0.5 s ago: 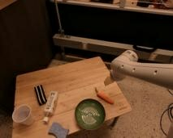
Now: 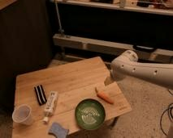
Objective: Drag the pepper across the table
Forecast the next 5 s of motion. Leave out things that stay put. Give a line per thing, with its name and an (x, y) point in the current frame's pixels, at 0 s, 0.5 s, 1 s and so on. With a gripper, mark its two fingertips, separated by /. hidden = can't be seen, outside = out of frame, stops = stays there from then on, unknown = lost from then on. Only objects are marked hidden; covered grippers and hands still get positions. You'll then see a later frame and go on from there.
robot's right gripper: (105, 82)/(122, 75) (105, 82)/(122, 75) (105, 82)/(122, 75) (105, 82)/(122, 76) (105, 86)/(120, 79) (102, 92)/(116, 84) (100, 93)/(114, 86) (98, 94)/(111, 87) (97, 95)/(108, 88) (98, 94)/(105, 90) (99, 94)/(105, 90)

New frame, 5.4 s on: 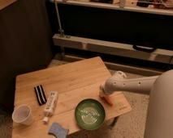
orange pepper: (106, 97) (105, 96) (104, 95) (103, 94) (101, 91) (99, 89) (97, 86) (96, 84) (95, 81) (94, 79) (93, 78)
robot's right gripper: (99, 94)/(105, 90) (99, 91)/(106, 88) (98, 90)/(105, 87) (97, 89)/(103, 86) (95, 87)/(101, 84) (92, 85)/(98, 81) (91, 83)/(97, 79) (89, 81)/(95, 77) (88, 79)/(94, 76) (88, 77)/(94, 73) (87, 75)/(92, 71)

